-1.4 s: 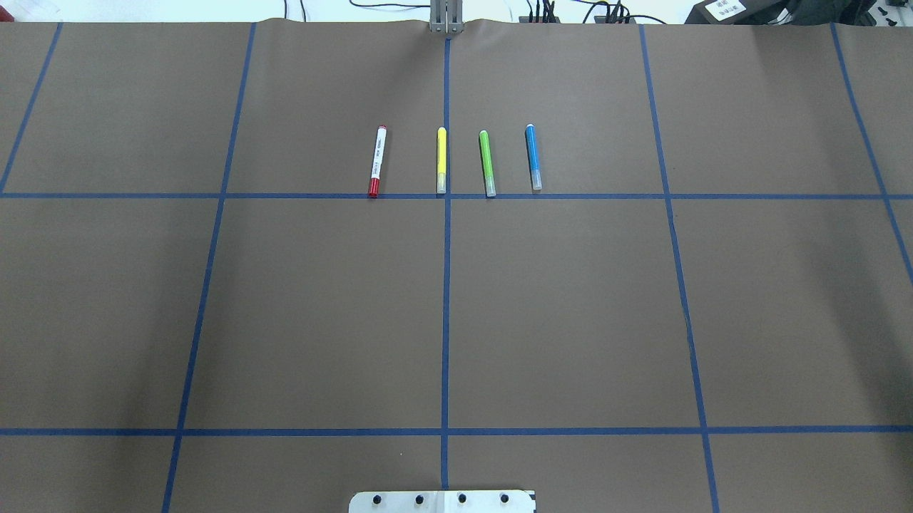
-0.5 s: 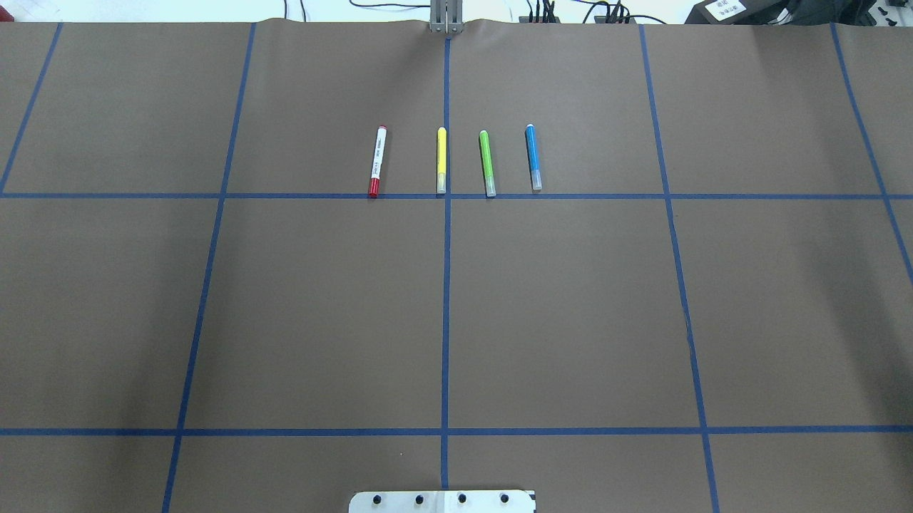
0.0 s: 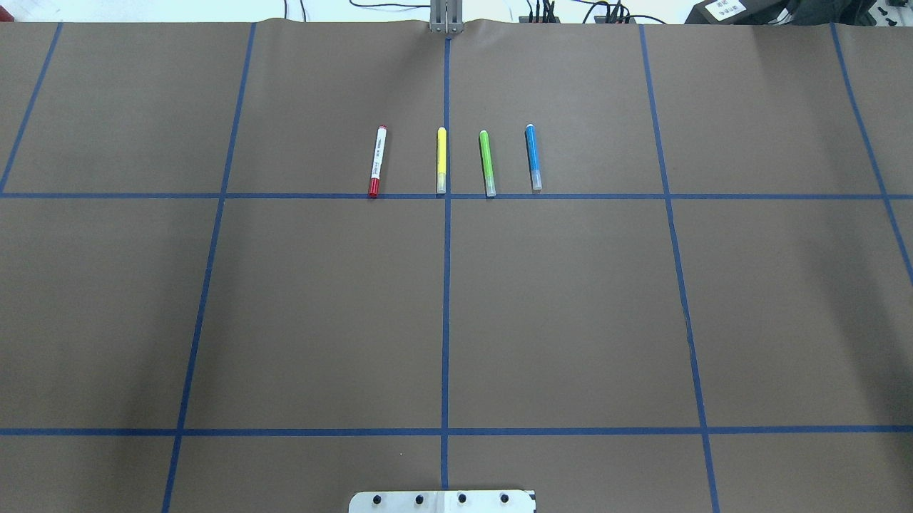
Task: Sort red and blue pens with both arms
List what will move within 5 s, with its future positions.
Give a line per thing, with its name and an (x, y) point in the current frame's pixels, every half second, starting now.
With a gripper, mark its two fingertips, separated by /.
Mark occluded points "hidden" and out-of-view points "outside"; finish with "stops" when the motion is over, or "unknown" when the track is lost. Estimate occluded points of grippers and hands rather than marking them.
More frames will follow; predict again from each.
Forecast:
robot's left gripper: outside outside outside outside (8, 72)/(69, 86) (179, 91)/(234, 99) (293, 126)/(345, 129) (333, 152)/(384, 152) (348, 158)/(393, 158) (351, 167)/(392, 168) (356, 174)/(392, 176)
robot's right gripper: outside outside outside (896, 189)/outside (860, 175)/(912, 163) (791, 153)/(841, 141) (735, 135)/(784, 123) (693, 129)/(744, 120) (678, 129)/(729, 122) (669, 130)/(720, 124) (668, 131)/(719, 125)

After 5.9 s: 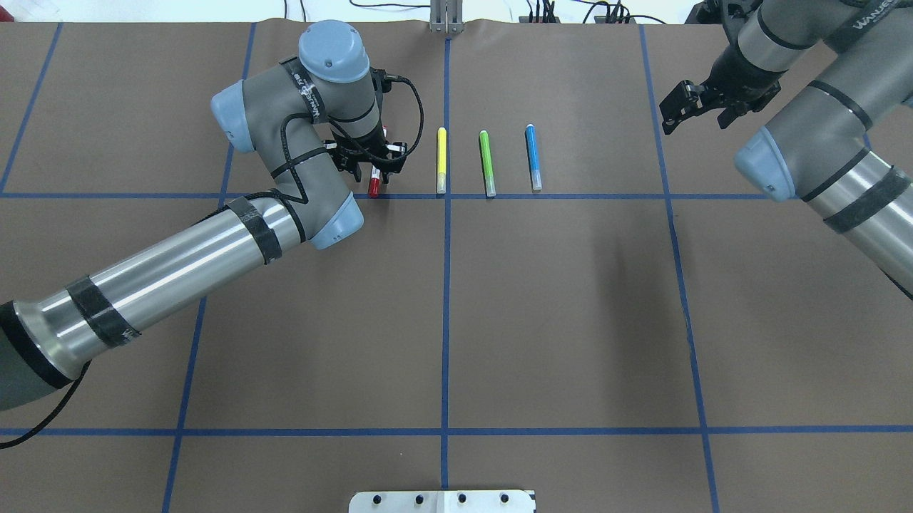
white marker with red cap: (378, 162) (377, 161) (376, 159) (356, 141) (319, 110) (279, 84) (234, 73) (207, 66) stops
robot's left gripper: (360, 178)/(387, 180) (364, 180)/(386, 181) (370, 182)/(378, 182) (365, 160)/(373, 160) (336, 129)/(345, 129) (261, 105)/(270, 104) (208, 91)/(217, 91) (204, 90)/(213, 90) stops
robot's right gripper: (667, 130)/(718, 125) (666, 130)/(717, 125) (666, 130)/(717, 125) (664, 128)/(715, 123) (631, 135)/(683, 130) (577, 132)/(628, 129) (538, 142)/(586, 142) (521, 153)/(566, 153) (520, 163)/(559, 161) (527, 170)/(560, 165) (527, 171)/(555, 167)

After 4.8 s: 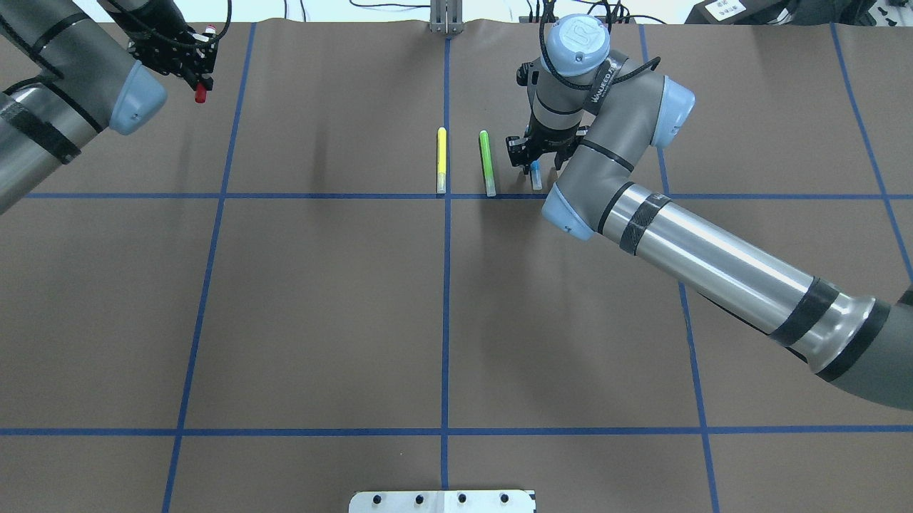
white marker with red cap: (205, 64) (205, 63) (204, 63) (204, 63) (180, 65) (115, 60) (16, 60) hidden hidden hidden hidden
blue pen: (534, 158) (535, 158) (536, 157) (534, 148) (570, 124) (662, 124) (791, 134) (893, 171) hidden hidden hidden
robot's left gripper: (201, 89)/(211, 89) (200, 88)/(209, 88) (199, 88)/(209, 88) (199, 89)/(208, 88) (180, 91)/(189, 91) (109, 83)/(119, 83) (5, 98)/(16, 99) outside outside outside outside
robot's right gripper: (527, 170)/(557, 166) (528, 173)/(551, 170) (532, 174)/(546, 172) (532, 166)/(540, 165) (564, 138)/(573, 136) (663, 140)/(673, 137) (796, 150)/(805, 146) outside outside outside outside

